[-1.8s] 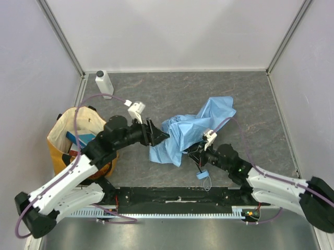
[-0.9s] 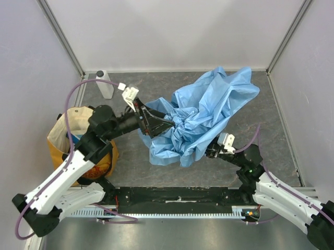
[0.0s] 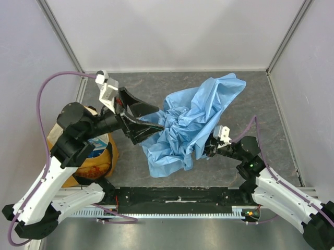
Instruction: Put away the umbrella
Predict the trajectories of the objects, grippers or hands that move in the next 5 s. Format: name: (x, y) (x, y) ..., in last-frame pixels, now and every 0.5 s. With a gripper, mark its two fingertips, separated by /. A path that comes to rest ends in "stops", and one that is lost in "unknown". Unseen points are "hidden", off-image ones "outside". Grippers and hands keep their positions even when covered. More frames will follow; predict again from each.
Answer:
light blue folding umbrella: (190, 124) (194, 119) (198, 117) (191, 122) (192, 124) (193, 125) (188, 129) (182, 132) (183, 133) (181, 133) (183, 129)
robot's left gripper: (160, 109)/(165, 125) (150, 123)/(159, 135) (159, 133)/(161, 135) (178, 125)/(178, 125) (169, 128)/(172, 134) (163, 126)/(170, 137) (159, 129)/(165, 143) (152, 134)/(156, 152) (167, 135)/(167, 153) (159, 137)/(160, 154) (164, 130)/(169, 142)
robot's right gripper: (188, 140)/(188, 140) (189, 136)/(189, 136) (192, 132)/(192, 132) (188, 140)/(188, 140) (188, 142)/(188, 142) (187, 145)/(187, 145) (186, 148)/(186, 148) (185, 148)/(185, 148) (185, 148)/(185, 148) (185, 145)/(185, 145) (184, 144)/(184, 144)

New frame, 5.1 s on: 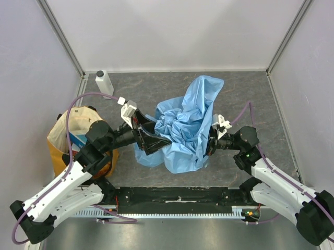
light blue folding umbrella: (184, 128) (190, 127) (186, 129) (182, 126) (180, 126) (178, 133) (178, 139) (176, 142) (173, 143) (172, 137) (172, 136)
robot's left gripper: (166, 128)/(171, 140) (176, 120)/(178, 132) (177, 125)/(177, 125) (170, 119)/(170, 119) (169, 120)/(169, 120) (175, 129)/(175, 129) (179, 130)/(179, 130) (176, 135)/(176, 135) (176, 134)/(176, 134) (176, 129)/(176, 129) (175, 130)/(175, 130)
robot's right gripper: (184, 145)/(184, 145) (183, 147)/(183, 147) (183, 148)/(183, 147) (195, 148)/(203, 143) (199, 143)/(203, 136) (186, 135)/(187, 131) (180, 133)/(181, 132) (180, 137)/(180, 137) (176, 142)/(180, 134) (170, 141)/(175, 132) (170, 137)/(171, 135)

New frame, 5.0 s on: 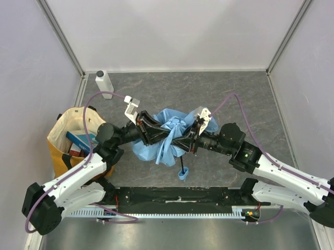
light blue folding umbrella: (172, 136) (175, 136) (178, 136) (179, 136) (178, 138) (177, 137) (176, 142) (172, 147) (166, 151) (163, 154) (161, 155)
robot's left gripper: (174, 130)/(174, 133) (174, 127)/(175, 138) (178, 120)/(185, 130) (171, 119)/(180, 130) (184, 126)/(189, 134) (183, 125)/(189, 135) (188, 129)/(190, 133) (172, 126)/(173, 129) (171, 140)/(170, 145) (169, 145)/(168, 150) (169, 146)/(168, 151)
robot's right gripper: (170, 138)/(172, 136) (174, 141)/(176, 139) (177, 137)/(179, 134) (177, 141)/(178, 138) (175, 144)/(177, 141) (176, 142)/(177, 139) (175, 145)/(177, 141) (194, 147)/(205, 135) (197, 123)/(206, 116) (195, 132)/(200, 124) (191, 130)/(191, 130)

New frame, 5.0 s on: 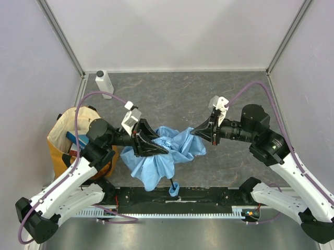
light blue folding umbrella: (161, 155) (168, 147) (173, 148) (173, 152) (172, 154) (168, 156) stops
robot's left gripper: (169, 145)/(168, 150) (177, 128)/(178, 131) (179, 132)/(179, 136) (177, 137)/(176, 141) (174, 141)/(173, 145) (173, 143)/(172, 147) (173, 142)/(172, 146) stops
robot's right gripper: (191, 131)/(191, 131) (182, 136)/(182, 136) (174, 136)/(175, 134) (184, 140)/(190, 131) (207, 131)/(216, 126) (183, 154)/(187, 142) (176, 158)/(178, 143) (163, 155)/(168, 141) (160, 154)/(162, 146) (188, 147)/(198, 132) (201, 140)/(210, 134)

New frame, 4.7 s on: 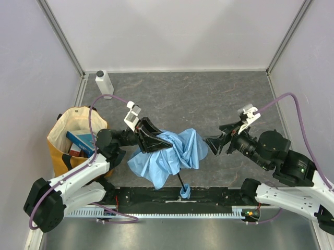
light blue folding umbrella: (168, 156) (164, 156) (161, 157) (159, 154) (160, 150) (175, 138) (199, 121) (207, 114) (201, 115) (201, 125) (197, 133)
robot's left gripper: (174, 140)/(172, 144) (174, 141)/(173, 145) (174, 141)/(173, 145) (176, 138)/(174, 142) (178, 132)/(177, 136) (176, 126)/(176, 130) (147, 102)/(157, 108) (136, 115)/(146, 119) (132, 125)/(140, 129) (138, 133)/(145, 136) (156, 147)/(159, 149)
robot's right gripper: (203, 136)/(217, 126) (192, 148)/(199, 139) (177, 155)/(181, 144) (166, 154)/(168, 144) (164, 149)/(165, 142) (164, 140)/(164, 138) (180, 132)/(182, 131) (213, 83)/(216, 81) (194, 117)/(195, 115) (188, 134)/(189, 132) (181, 141)/(182, 139)

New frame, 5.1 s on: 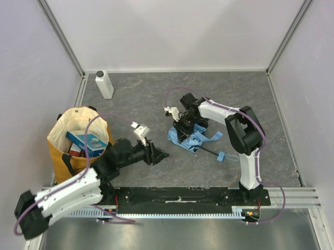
robot's left gripper: (164, 151)/(168, 154) (165, 147)/(172, 144) (170, 147)/(175, 136) (172, 144)/(174, 136) (171, 141)/(175, 132) (173, 138)/(176, 131) (174, 137)/(175, 133) (173, 137)/(174, 133) stops
robot's right gripper: (180, 143)/(181, 142) (180, 144)/(181, 143) (179, 147)/(180, 146) (178, 147)/(179, 146) (178, 146)/(179, 146) (178, 146)/(178, 145) (178, 146)/(178, 145) (174, 150)/(180, 143) (185, 133)/(197, 122) (175, 149)/(183, 134) (178, 148)/(182, 136)

